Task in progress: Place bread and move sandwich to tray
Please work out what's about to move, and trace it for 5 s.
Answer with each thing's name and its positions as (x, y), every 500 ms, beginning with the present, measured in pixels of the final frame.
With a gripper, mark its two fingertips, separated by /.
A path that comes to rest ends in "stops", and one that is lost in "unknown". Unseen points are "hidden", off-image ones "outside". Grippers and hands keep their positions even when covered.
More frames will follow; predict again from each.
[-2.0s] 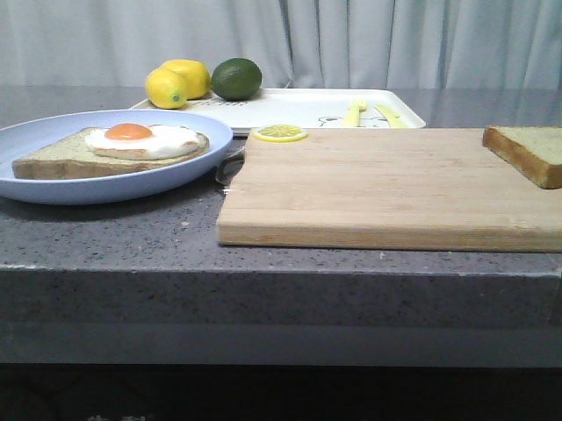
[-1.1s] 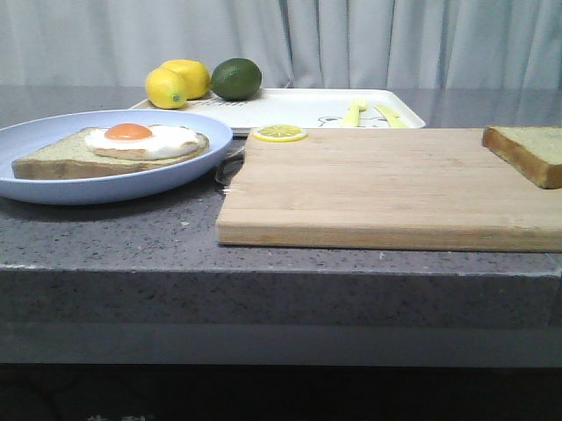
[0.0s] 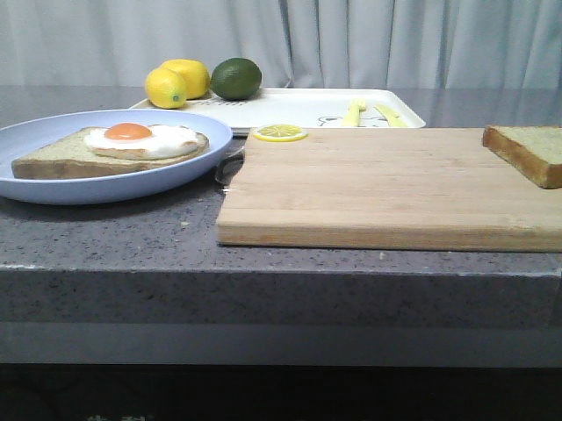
plain bread slice: (537, 153) (537, 153) (537, 153) (537, 153) (537, 153) (535, 153) (497, 72) (279, 20) (146, 41) (125, 78) (103, 115)
robot's right gripper: outside outside outside outside outside outside outside outside (188, 93)/(196, 105) (168, 98)/(178, 113) (178, 84)/(207, 120)

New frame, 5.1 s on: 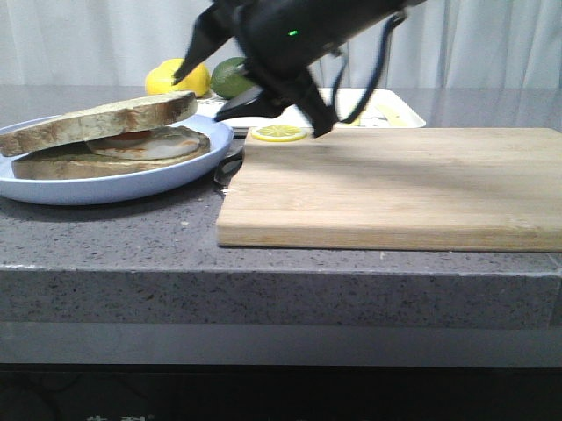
plain bread slice: (98, 123) (98, 124) (98, 124) (98, 124) (98, 124) (98, 124) (96, 123) (89, 120) (86, 92) (122, 31) (184, 50)
light blue plate: (104, 158) (104, 158) (104, 158) (104, 158) (104, 158) (104, 158) (102, 158) (94, 155) (87, 128) (126, 66) (187, 79)
toast with fried egg: (112, 153) (112, 153) (112, 153) (112, 153) (112, 153) (112, 153) (110, 153) (102, 152) (93, 132) (134, 70) (194, 80)
robot's left gripper: outside outside outside outside outside outside outside/(7, 169) outside outside (45, 36)/(48, 35) (176, 62)/(178, 61)
robot's right gripper: (198, 75)/(227, 112) (364, 20)/(364, 20) outside outside outside outside outside outside outside outside outside

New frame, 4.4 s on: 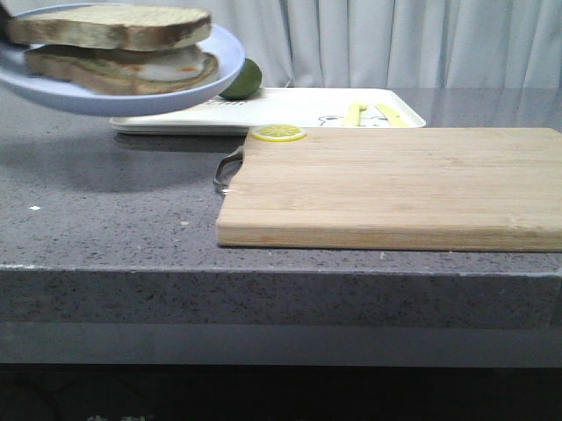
plain bread slice: (110, 27) (172, 46) (235, 65) (254, 72) (263, 76) stops
light blue plate: (114, 63) (176, 76) (237, 89) (256, 95) (263, 103) stops
toast with fried egg: (122, 68) (183, 78) (243, 89) (263, 96) (268, 98) stops
robot's left gripper: (15, 45)/(18, 44) (161, 54)/(163, 52) (190, 92)/(192, 90) (201, 103)/(203, 101) (196, 111)/(218, 95) (170, 73)/(189, 58) (181, 27)/(181, 27) (160, 32)/(160, 32) (44, 36)/(44, 36) outside outside

